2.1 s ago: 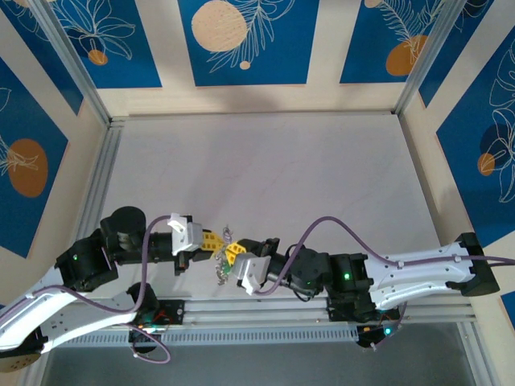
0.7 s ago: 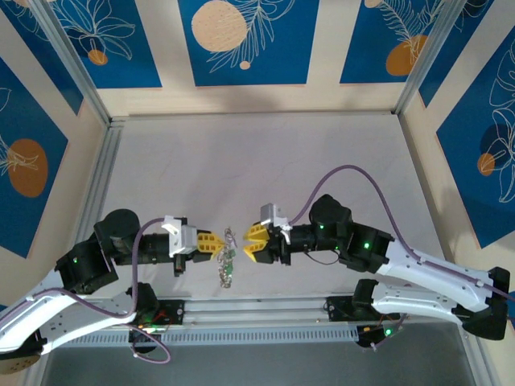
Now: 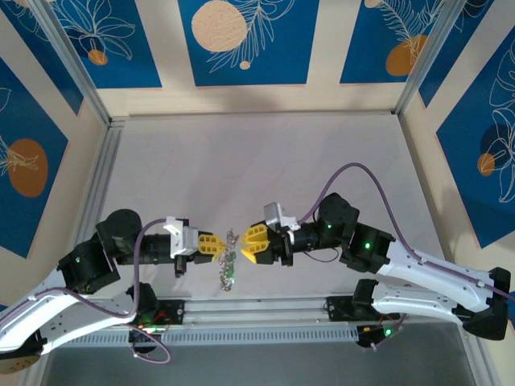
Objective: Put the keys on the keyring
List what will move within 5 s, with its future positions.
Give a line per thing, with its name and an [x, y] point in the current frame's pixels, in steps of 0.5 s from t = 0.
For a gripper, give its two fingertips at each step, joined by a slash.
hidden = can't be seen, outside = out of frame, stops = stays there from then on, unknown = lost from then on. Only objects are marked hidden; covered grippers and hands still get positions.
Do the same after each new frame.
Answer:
metal keyring with green-tagged keys: [228, 261] [229, 261] [230, 260] [232, 259] [236, 258] [237, 246] [235, 251] [233, 256] [234, 256] [234, 255] [236, 260]
robot's left gripper: [227, 247]/[227, 247] [227, 247]/[227, 247] [229, 246]/[229, 246] [230, 244]/[230, 244] [235, 241]/[235, 241] [231, 239]/[232, 248] [220, 236]/[222, 245] [229, 240]/[230, 248] stops
robot's right gripper: [242, 250]/[241, 242] [235, 250]/[234, 242] [232, 250]/[231, 246] [233, 246]/[233, 246] [238, 242]/[238, 242] [236, 234]/[236, 234] [233, 233]/[233, 233] [235, 240]/[235, 240] [235, 242]/[235, 242] stops

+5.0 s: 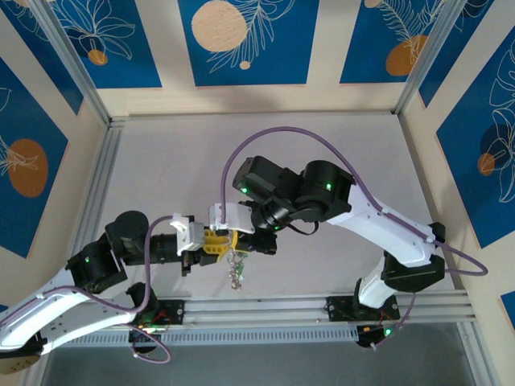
metal keyring with green-tagged keys: [236, 260] [238, 257] [245, 249] [254, 226] [251, 225] [250, 220] [251, 213] [250, 212] [249, 211] [245, 217] [245, 220]
robot's left gripper: [230, 241]/[231, 247] [237, 240]/[237, 243] [241, 235]/[241, 235] [247, 213]/[247, 213] [244, 208]/[244, 208] [246, 198]/[246, 198] [245, 194]/[245, 194] [243, 194]/[243, 194] [244, 194]/[244, 194] [240, 193]/[240, 198] [234, 189]/[236, 199]
robot's right gripper: [235, 245]/[235, 245] [238, 240]/[238, 240] [241, 234]/[241, 234] [244, 217]/[244, 207] [257, 200]/[258, 192] [246, 197]/[247, 190] [245, 196]/[246, 189] [248, 194]/[248, 193] [247, 196]/[247, 196] [249, 197]/[249, 197] [249, 202]/[249, 202]

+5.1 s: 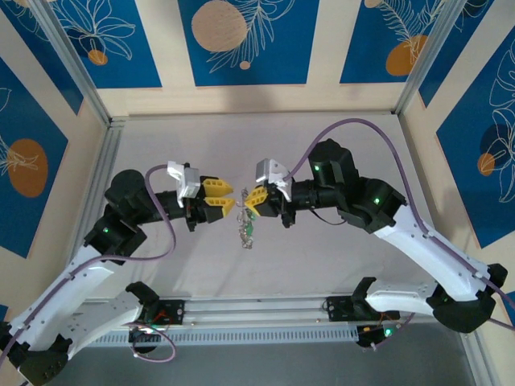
metal keyring with green-tagged keys: [245, 220] [241, 224] [241, 227] [239, 229] [241, 228] [234, 232] [234, 232] [239, 229] stops
robot's left gripper: [232, 189]/[234, 199] [234, 202]/[235, 213] [236, 205]/[238, 215] [237, 213]/[237, 213] [236, 213]/[236, 213] [235, 213]/[235, 213] [235, 213]/[235, 213] [235, 214]/[235, 214] [235, 210]/[235, 210] [236, 213]/[236, 213] [236, 215]/[236, 215]
robot's right gripper: [247, 203]/[247, 203] [243, 210]/[243, 210] [241, 213]/[241, 212] [241, 215]/[242, 207] [251, 216]/[252, 204] [240, 214]/[241, 207] [241, 213]/[241, 213] [241, 213]/[241, 213] [245, 216]/[245, 215] [252, 210]/[252, 204] [245, 219]/[245, 214]

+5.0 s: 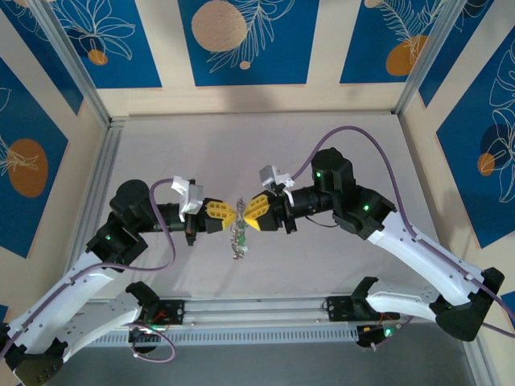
robot's left gripper: [236, 215]/[236, 215] [236, 215]/[236, 215] [236, 215]/[236, 215] [234, 205]/[235, 211] [229, 204]/[230, 212] [232, 212]/[233, 220] [234, 212]/[234, 221] [237, 210]/[238, 217] [237, 213]/[237, 215] stops
robot's right gripper: [245, 219]/[245, 214] [241, 217]/[241, 214] [238, 216]/[238, 215] [242, 208]/[242, 208] [248, 208]/[248, 207] [242, 216]/[242, 216] [242, 216]/[242, 215] [241, 217]/[241, 217] [242, 215]/[242, 215] [248, 221]/[247, 211] [250, 223]/[249, 214]

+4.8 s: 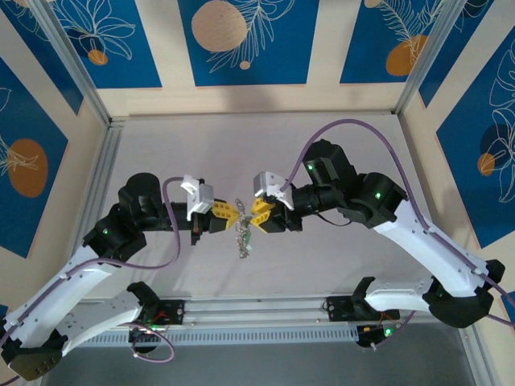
metal keyring with green-tagged keys: [242, 228] [240, 231] [234, 233] [232, 232] [240, 233] [246, 236] [245, 237] [241, 238] stops
robot's right gripper: [252, 222]/[252, 213] [247, 220]/[247, 214] [247, 218]/[247, 218] [244, 219]/[244, 219] [257, 217]/[257, 208] [248, 216]/[248, 206] [246, 221]/[245, 213] [248, 223]/[246, 215] [250, 228]/[248, 219] [245, 230]/[243, 222] [243, 224]/[242, 223]

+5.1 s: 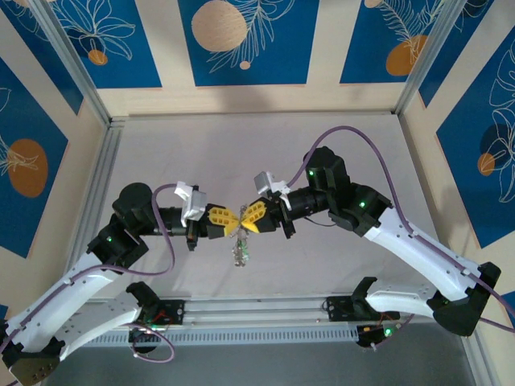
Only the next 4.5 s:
robot's left gripper: [238, 222]/[238, 222] [233, 212]/[234, 220] [238, 211]/[239, 221] [240, 219]/[240, 219] stops
robot's right gripper: [242, 223]/[242, 223] [245, 219]/[245, 219] [243, 222]/[243, 222] [244, 221]/[244, 221] [247, 224]/[247, 217] [243, 223]/[243, 220] [239, 226]/[239, 223] [252, 222]/[251, 213] [244, 218]/[243, 211] [241, 219]/[241, 219]

